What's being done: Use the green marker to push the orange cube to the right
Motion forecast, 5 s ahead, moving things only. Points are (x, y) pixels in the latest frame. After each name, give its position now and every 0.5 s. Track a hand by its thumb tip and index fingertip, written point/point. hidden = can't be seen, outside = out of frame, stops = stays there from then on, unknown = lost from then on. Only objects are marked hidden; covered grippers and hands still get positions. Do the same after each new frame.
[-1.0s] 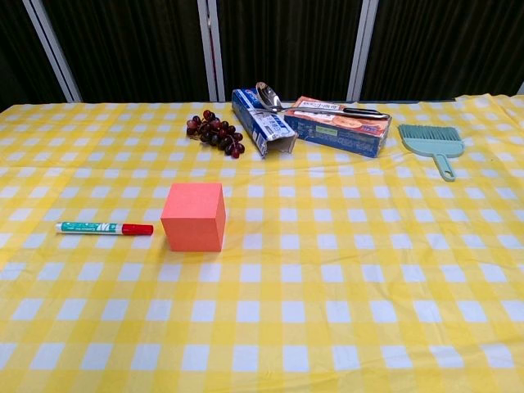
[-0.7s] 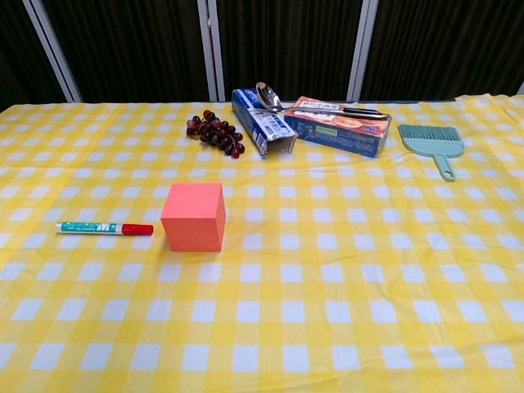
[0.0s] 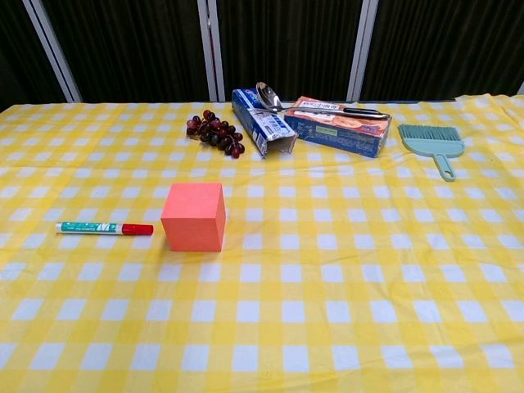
green marker with red cap: (105, 228) (105, 228) (105, 228) (104, 228) (102, 226) (126, 223) (169, 222) (210, 227) (245, 231) (274, 232) (290, 228)
orange cube: (194, 217) (194, 217) (194, 217) (194, 217) (194, 217) (194, 217) (238, 220) (287, 227) (323, 233) (354, 236) (371, 235)
five-fingered robot hand: outside (52, 216)/(68, 189) (78, 237)/(88, 217) (89, 237)/(95, 222) (89, 233)/(93, 221) (114, 231)/(117, 219) (156, 229)/(158, 218) (194, 234)/(197, 221) (227, 238)/(231, 225) (256, 239)/(260, 225) (272, 236)/(276, 222)

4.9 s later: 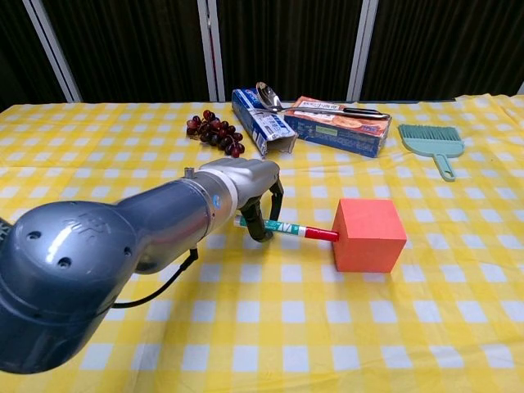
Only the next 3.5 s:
green marker with red cap: (287, 228) (303, 228) (332, 234) (355, 238) (365, 239) (324, 229) (183, 197) (105, 223)
orange cube: (368, 235) (384, 237) (414, 243) (439, 247) (449, 250) stops
five-fingered robot hand: (269, 236)/(273, 222) (285, 236)/(287, 221) (312, 242)/(314, 227) (333, 247)/(336, 231) (342, 249)/(346, 232) (305, 238)/(307, 223) (165, 205)/(169, 191) (54, 222)/(79, 173)

